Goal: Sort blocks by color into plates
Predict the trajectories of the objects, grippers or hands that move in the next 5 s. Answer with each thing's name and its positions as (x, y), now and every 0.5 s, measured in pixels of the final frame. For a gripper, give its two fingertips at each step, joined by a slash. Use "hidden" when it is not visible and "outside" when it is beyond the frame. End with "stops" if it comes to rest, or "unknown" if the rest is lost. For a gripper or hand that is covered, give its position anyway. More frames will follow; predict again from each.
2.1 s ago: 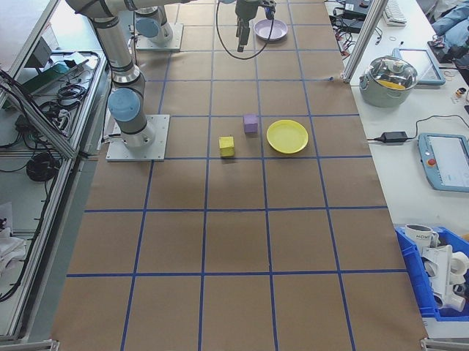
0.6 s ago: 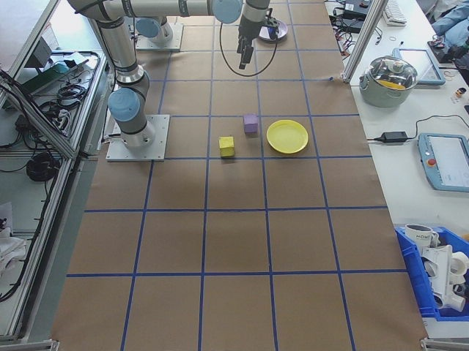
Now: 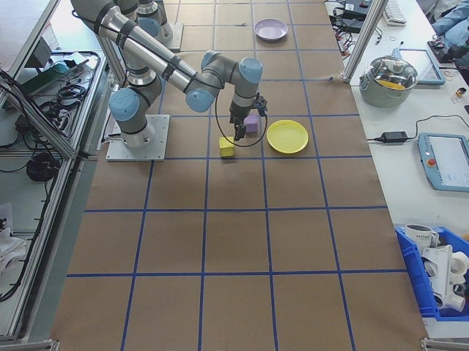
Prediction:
yellow block: (226, 146) (226, 146) (235, 143) (262, 133) (276, 130) (282, 131) (283, 132) stops
purple block: (251, 123) (251, 123) (251, 123) (251, 123) (251, 123) (251, 123) (251, 123) (251, 123) (251, 122) (247, 100) (244, 78)
left gripper: (238, 140)/(237, 133) (235, 147)/(234, 140) (241, 149)/(240, 141) (268, 139)/(266, 130) (283, 136)/(279, 127) (289, 136)/(285, 129) (277, 133)/(274, 126) (265, 130)/(263, 122) (252, 126)/(252, 118) (248, 103)/(248, 97) (244, 81)/(244, 75)

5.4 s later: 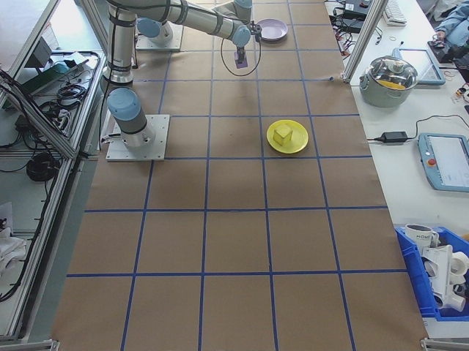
purple block: (241, 59) (243, 64) (244, 67) (244, 67) (244, 67) (244, 67) (244, 67) (245, 65) (246, 64) (256, 47) (267, 28)
left gripper: (241, 62)/(241, 56) (247, 65)/(246, 60) (250, 67)/(249, 62) (248, 65)/(248, 60) (245, 63)/(246, 59) (244, 62)/(244, 58) stops
right gripper: outside outside outside outside outside (239, 44)/(253, 48) (238, 52)/(253, 57) (240, 55)/(253, 59) (241, 58)/(253, 61) (250, 42)/(261, 45) (261, 24)/(272, 27)

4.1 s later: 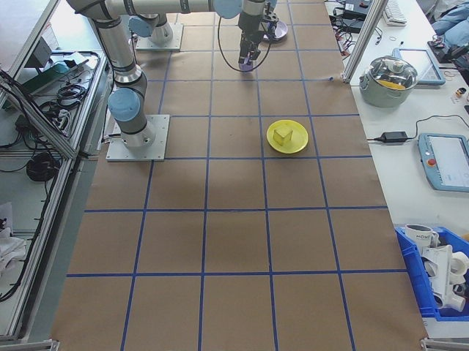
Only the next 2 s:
purple block: (246, 64) (258, 42) (268, 28) (273, 28) (275, 29)
right gripper: (242, 59)/(253, 61) (253, 38)/(264, 41) (262, 24)/(272, 27) (267, 25)/(276, 28) (266, 24)/(278, 26)

